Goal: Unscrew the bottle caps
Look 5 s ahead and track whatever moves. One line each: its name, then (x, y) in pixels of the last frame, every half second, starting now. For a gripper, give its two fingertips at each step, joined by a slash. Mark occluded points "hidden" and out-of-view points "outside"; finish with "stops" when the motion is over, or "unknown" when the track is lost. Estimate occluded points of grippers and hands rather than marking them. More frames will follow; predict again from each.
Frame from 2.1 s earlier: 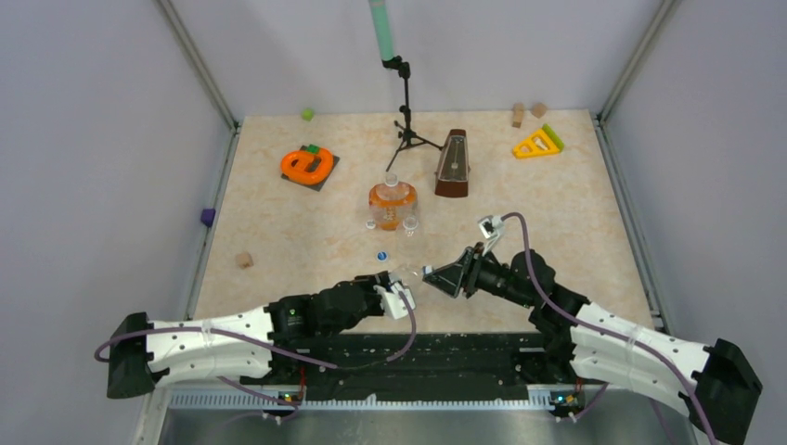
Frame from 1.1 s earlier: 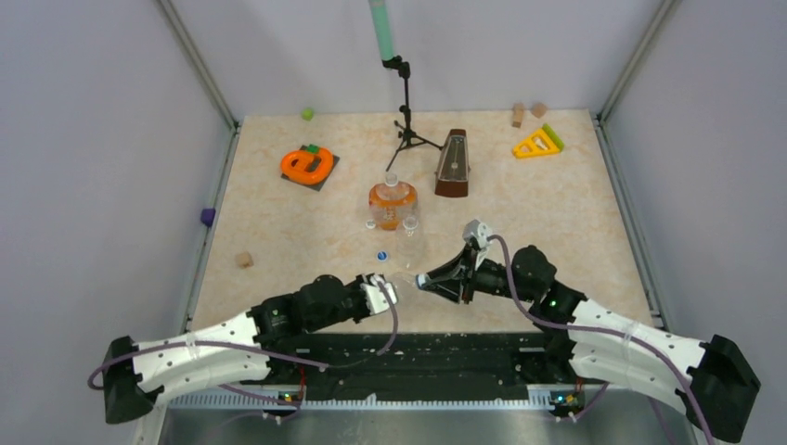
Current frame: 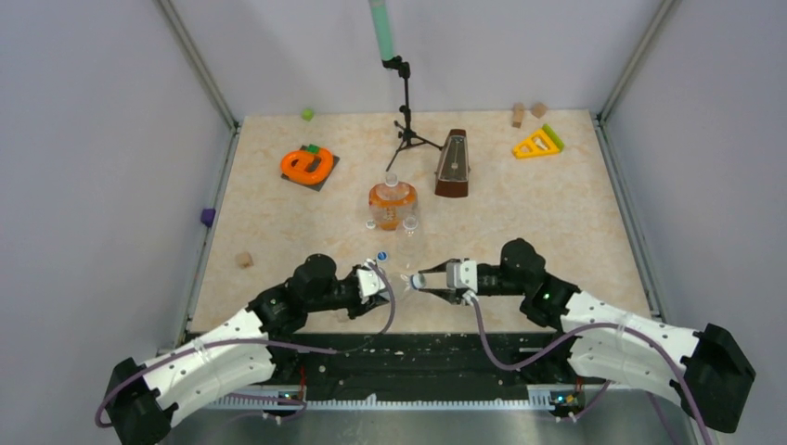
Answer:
clear plastic bottle with blue label: (380, 290) (376, 280) (379, 284) (378, 282) (378, 282) (379, 287) (381, 294) (384, 301) (384, 299) (384, 293) (375, 271)
white bottle cap: (417, 282) (414, 263) (420, 268) (421, 266) (421, 266) (421, 273) (421, 282) (422, 291) (423, 287) (423, 279) (412, 253)
robot's left gripper: (386, 288)/(389, 299) (385, 271)/(389, 282) (387, 271)/(392, 282) (383, 268)/(388, 278) (382, 267)/(387, 277) (382, 267)/(387, 277) (388, 277)/(392, 288) (392, 295)/(394, 307) (392, 297)/(394, 309) (394, 288)/(396, 300) (382, 266)/(387, 276)
robot's right gripper: (418, 288)/(418, 273) (423, 287)/(428, 262) (427, 259)/(438, 245) (420, 259)/(430, 258) (418, 261)/(423, 260) (419, 263)/(423, 263) (420, 276)/(423, 268) (421, 295)/(419, 284) (424, 295)/(422, 284) (428, 294)/(429, 269) (435, 275)/(443, 256)

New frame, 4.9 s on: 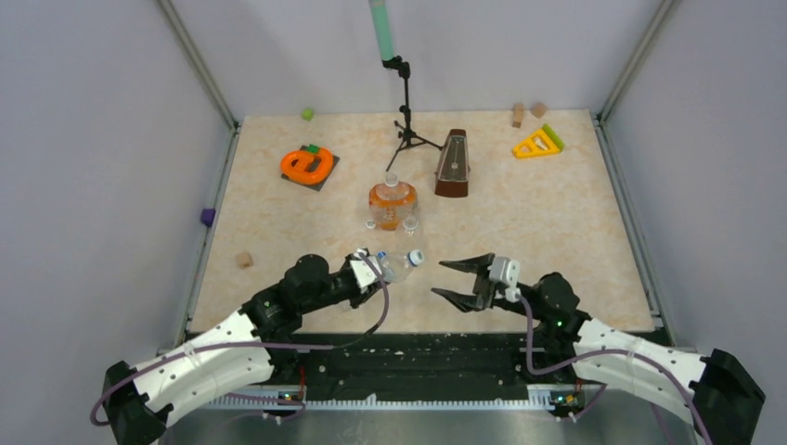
clear plastic bottle with blue label: (378, 273) (366, 264) (374, 275) (374, 277) (373, 275) (373, 275) (375, 280) (386, 292) (389, 300) (384, 292) (380, 281)
white bottle cap: (416, 256) (398, 242) (412, 256) (418, 263) (418, 261) (419, 263) (419, 265) (425, 277) (428, 288) (423, 276) (418, 263)
robot's left gripper: (385, 270)/(389, 281) (368, 254)/(375, 262) (378, 265)/(385, 275) (380, 267)/(385, 276) (378, 261)/(384, 270) (379, 262)/(384, 272) (380, 266)/(386, 276) (393, 283)/(396, 294) (399, 299)/(400, 311) (394, 289)/(396, 300) (388, 274)/(392, 285)
robot's right gripper: (432, 285)/(439, 262) (440, 241)/(448, 238) (436, 248)/(442, 248) (424, 256)/(429, 256) (420, 260)/(426, 260) (419, 261)/(423, 261) (419, 263)/(423, 262) (423, 278)/(425, 269) (430, 296)/(429, 283) (426, 286)/(427, 266) (431, 280)/(438, 252)

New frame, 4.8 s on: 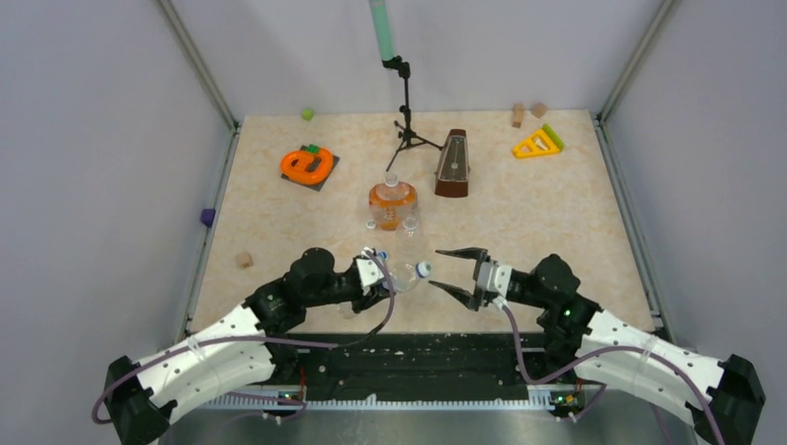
clear plastic bottle with blue label: (384, 285) (374, 271) (373, 272) (374, 276) (374, 276) (374, 275) (375, 279) (379, 286) (385, 294) (388, 303) (389, 306)
white bottle cap: (423, 268) (409, 252) (413, 255) (419, 261) (419, 262) (419, 262) (419, 264) (419, 271) (424, 282) (428, 293) (433, 300)
robot's left gripper: (392, 281)/(395, 292) (374, 259)/(381, 269) (378, 262)/(384, 272) (379, 264)/(385, 273) (379, 264)/(384, 273) (379, 263)/(384, 273) (379, 263)/(384, 273) (382, 272)/(388, 283) (397, 288)/(399, 300) (401, 305)/(400, 317) (401, 309)/(400, 320)
robot's right gripper: (429, 278)/(435, 251) (436, 271)/(445, 252) (437, 245)/(445, 241) (425, 250)/(433, 252) (416, 254)/(421, 255) (416, 255)/(420, 256) (418, 256)/(420, 257) (414, 263)/(416, 259) (422, 285)/(422, 275) (430, 302)/(429, 291) (433, 303)/(432, 292)

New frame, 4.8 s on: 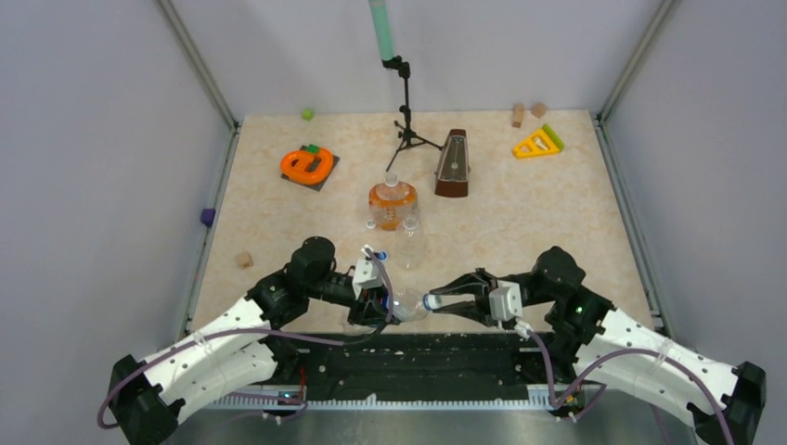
clear plastic bottle with blue label: (390, 310) (387, 298) (385, 285) (380, 272) (363, 255) (353, 248) (345, 246) stops
white bottle cap: (432, 301) (435, 296) (438, 292) (440, 287) (442, 263) hidden hidden hidden hidden hidden hidden
robot's left gripper: (401, 309)/(400, 320) (402, 311)/(399, 322) (401, 300)/(401, 310) (389, 270)/(393, 280) (369, 253)/(376, 263) (357, 247)/(365, 256) (350, 247)/(358, 255) stops
robot's right gripper: (432, 304)/(431, 293) (438, 304)/(437, 294) (437, 295)/(437, 285) (437, 290)/(437, 280) (436, 263)/(440, 254) (444, 245)/(451, 241) (444, 249)/(451, 248) (430, 236)/(437, 236) (431, 241)/(438, 240) (431, 238)/(438, 238) (428, 236)/(442, 235)

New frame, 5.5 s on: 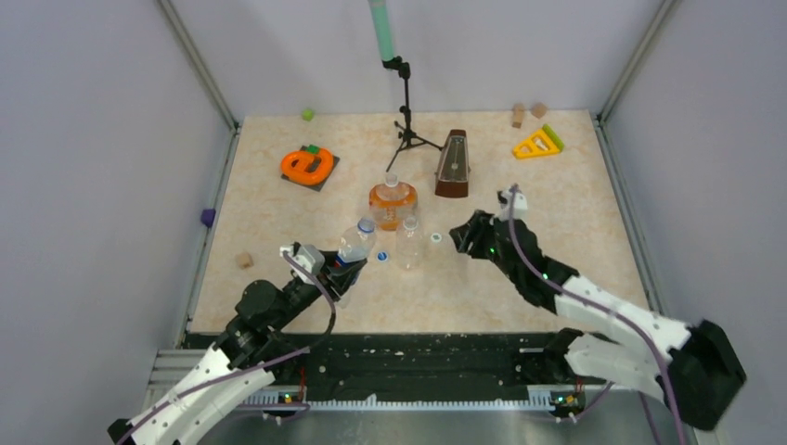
clear plastic bottle with blue label: (352, 250) (380, 270) (388, 279) (392, 283) (393, 283) (395, 289) (406, 294) (435, 279) (458, 251) (466, 232) (463, 228)
robot's left gripper: (358, 250)/(366, 258) (388, 272)/(393, 281) (397, 281)/(401, 290) (401, 284)/(404, 294) (402, 284)/(405, 294) (401, 279)/(407, 298) (389, 258)/(403, 290) (354, 240)/(382, 262) (337, 235)/(369, 252) stops
robot's right gripper: (452, 230)/(467, 232) (434, 263)/(442, 255) (423, 267)/(431, 258) (422, 263)/(429, 257) (422, 263)/(427, 259) (423, 262)/(427, 259) (432, 268)/(438, 265) (459, 257)/(466, 254) (477, 217)/(488, 215) (466, 208)/(478, 205) (457, 207)/(469, 204)

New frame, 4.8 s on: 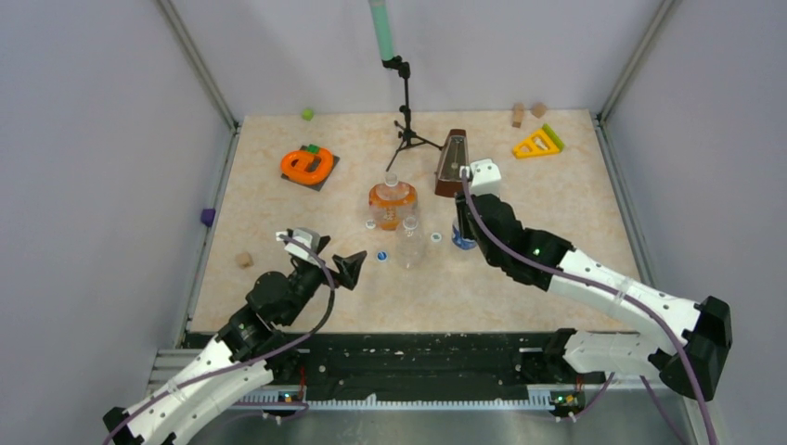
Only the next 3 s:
robot's left gripper: (331, 237)/(365, 251) (337, 242)/(370, 258) (338, 243)/(370, 259) (337, 243)/(369, 259) (317, 238)/(353, 244) (304, 227)/(341, 227) (247, 184)/(283, 166)
robot's right gripper: (461, 208)/(473, 205) (457, 205)/(468, 202) (455, 205)/(472, 201) (455, 202)/(477, 198) (479, 206)/(506, 203) (509, 214)/(537, 218) (540, 168)/(569, 176)

